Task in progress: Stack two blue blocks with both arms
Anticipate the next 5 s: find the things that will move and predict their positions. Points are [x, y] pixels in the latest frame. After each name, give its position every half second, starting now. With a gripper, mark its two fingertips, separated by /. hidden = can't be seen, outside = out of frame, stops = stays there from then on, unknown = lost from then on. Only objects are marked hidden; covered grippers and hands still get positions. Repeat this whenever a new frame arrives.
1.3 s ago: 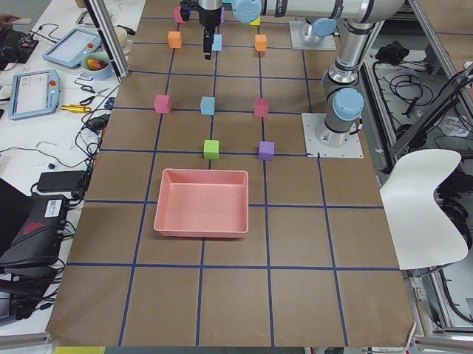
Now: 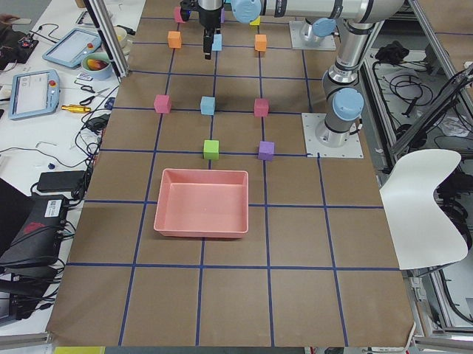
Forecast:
light blue block: [208, 105] [208, 105] [208, 105] [208, 105] [208, 105] [208, 105] [210, 98] [212, 91] [216, 81] [230, 55] [234, 58]
light blue block: [216, 42] [216, 42] [216, 42] [221, 57] hidden hidden hidden hidden [238, 72] stops
left gripper: [208, 58]/[208, 50] [210, 65]/[211, 57] [212, 72]/[213, 63] [207, 89]/[208, 79] [206, 100]/[207, 90] [206, 109]/[206, 101] [209, 101]/[209, 93] [212, 93]/[212, 85] [217, 82]/[217, 75] [231, 55]/[231, 48] [236, 58]/[236, 51]
right gripper: [217, 35]/[217, 28] [217, 40]/[217, 33] [217, 44]/[217, 37] [222, 59]/[222, 52] [230, 65]/[230, 58] [237, 70]/[237, 64] [236, 63]/[236, 56] [236, 55]/[236, 47] [234, 47]/[234, 39] [228, 37]/[228, 29] [228, 36]/[228, 29]

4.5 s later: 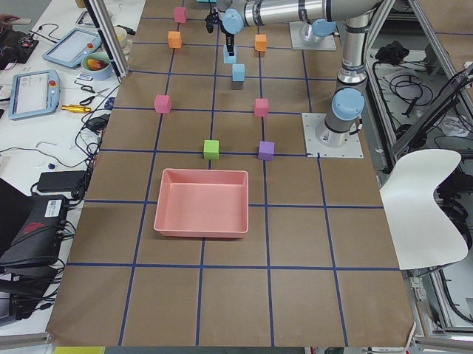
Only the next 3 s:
light blue block: [230, 55] [234, 58] [236, 60] [237, 62] stops
left gripper: [231, 55]/[231, 48] [236, 58]/[236, 51] [237, 60]/[237, 53] [237, 62]/[237, 55] [237, 64]/[237, 57] [225, 61]/[226, 54] [213, 59]/[213, 51]

